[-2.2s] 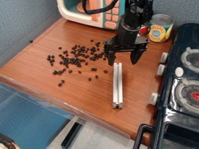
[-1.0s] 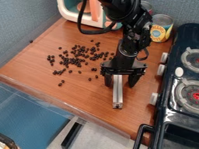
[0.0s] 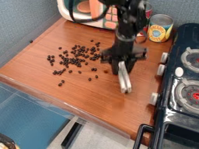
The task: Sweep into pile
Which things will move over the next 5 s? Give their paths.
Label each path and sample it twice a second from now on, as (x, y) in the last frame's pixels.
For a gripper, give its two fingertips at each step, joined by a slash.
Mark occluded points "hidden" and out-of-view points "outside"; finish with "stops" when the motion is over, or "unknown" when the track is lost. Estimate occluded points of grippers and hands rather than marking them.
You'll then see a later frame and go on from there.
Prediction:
silver metal bar: (123, 70) (126, 54) (131, 51) (132, 49) (130, 47) (122, 45) (109, 47) (99, 49) (86, 51) (70, 54) (57, 57)
black beans: (79, 59) (79, 59) (79, 59) (79, 59) (79, 59) (79, 59) (78, 60) (77, 60) (73, 61) (63, 64) (54, 66)
black robot gripper: (115, 74)/(128, 73) (120, 60)/(131, 58) (125, 55)/(136, 53) (127, 53)/(137, 51) (126, 51)/(136, 49) (118, 49)/(128, 47) (105, 51)/(115, 49) (94, 53)/(105, 51) (81, 55)/(92, 52) (65, 59)/(76, 55) (53, 62)/(65, 58)

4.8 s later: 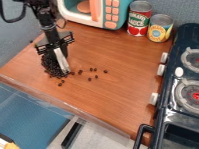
silver metal bar: (59, 56) (62, 56) (93, 51) (116, 63) (112, 66) (97, 67) (78, 69) (67, 68) (67, 62) (93, 43) (99, 42)
black beans: (56, 65) (52, 66) stops
black robot gripper: (54, 61)/(66, 58) (58, 62)/(70, 58) (90, 58)/(102, 53) (111, 68)/(123, 65) (107, 71)/(119, 68) (93, 72)/(104, 69) (74, 74)/(85, 71) (62, 74)/(74, 71) (62, 68)/(74, 65) (89, 51)/(100, 46) (96, 48)/(105, 44)

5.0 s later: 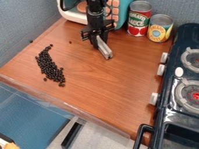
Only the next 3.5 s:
silver metal bar: (99, 42) (86, 40) (71, 39) (57, 42) (57, 41) (96, 46) (113, 71) (117, 82)
black robot gripper: (96, 48)/(105, 44) (83, 45)/(92, 41) (69, 45)/(78, 40) (54, 48)/(64, 43) (54, 48)/(65, 43) (91, 53)/(103, 50) (107, 75)/(119, 75) (109, 85)/(123, 88)

